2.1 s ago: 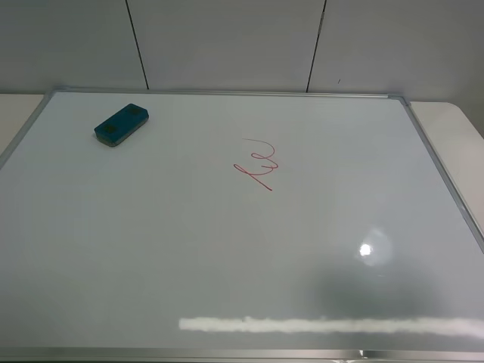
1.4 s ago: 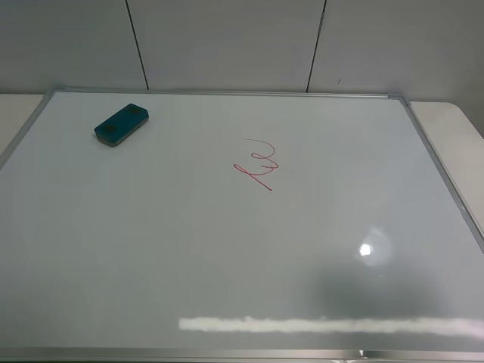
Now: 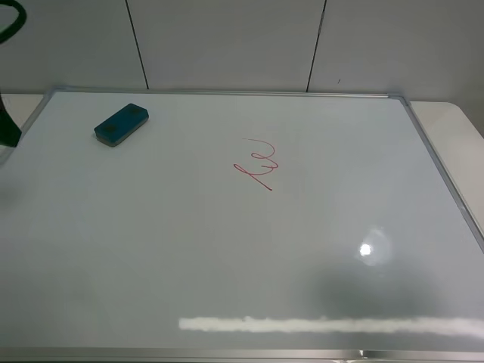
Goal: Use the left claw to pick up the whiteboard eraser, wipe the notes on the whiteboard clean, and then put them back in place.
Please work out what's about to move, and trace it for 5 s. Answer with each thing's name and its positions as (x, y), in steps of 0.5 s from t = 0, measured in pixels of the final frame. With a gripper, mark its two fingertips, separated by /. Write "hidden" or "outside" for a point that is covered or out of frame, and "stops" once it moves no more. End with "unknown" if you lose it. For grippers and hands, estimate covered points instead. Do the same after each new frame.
blue whiteboard eraser: (121, 125) (121, 125) (121, 125) (121, 125) (121, 125) (121, 125) (121, 125) (119, 125) (108, 125) (103, 121) (121, 119)
black robot gripper: (0, 123)/(15, 146) (37, 85)/(100, 104) (63, 76)/(119, 95) (71, 98)/(120, 115) (79, 109)/(125, 125) (82, 112)/(127, 130) (84, 116)/(129, 135) (87, 120)/(128, 138) (93, 125)/(118, 134) (89, 121)/(114, 131) (106, 120)/(132, 130)

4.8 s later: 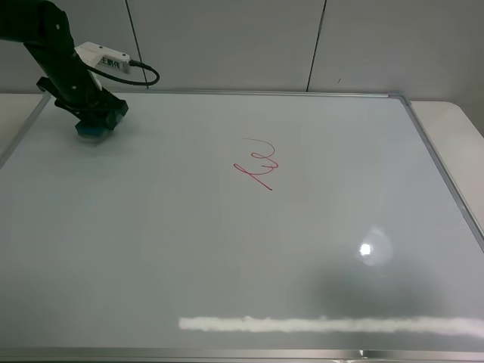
blue whiteboard eraser: (101, 119) (153, 121) (210, 123) (262, 172) (287, 203) (270, 185) (234, 159) (235, 158) (270, 179) (252, 161) (234, 143)
black robot gripper: (86, 119)/(112, 129) (137, 121)/(162, 132) (194, 123)/(218, 137) (248, 168)/(269, 188) (275, 197)/(295, 218) (260, 178)/(278, 199) (223, 155)/(240, 173) (222, 155)/(239, 173) (257, 175)/(273, 195) (240, 158)/(256, 176) (223, 141)/(239, 158)

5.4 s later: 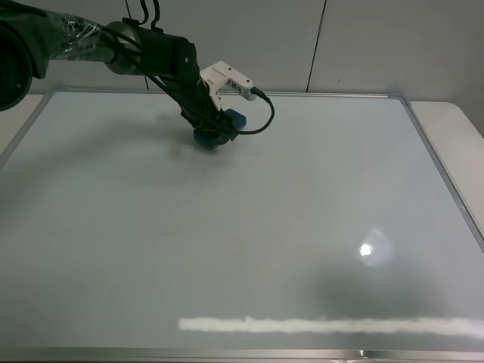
blue whiteboard eraser: (220, 129) (202, 133) (155, 136) (106, 151) (84, 176) (86, 178) (88, 186) (88, 191) stops
black robot gripper: (209, 127)/(225, 143) (189, 132)/(208, 146) (140, 136)/(165, 148) (89, 153)/(120, 164) (66, 179)/(100, 189) (69, 182)/(102, 192) (66, 184)/(110, 194) (52, 175)/(109, 181) (34, 158)/(99, 159) outside outside

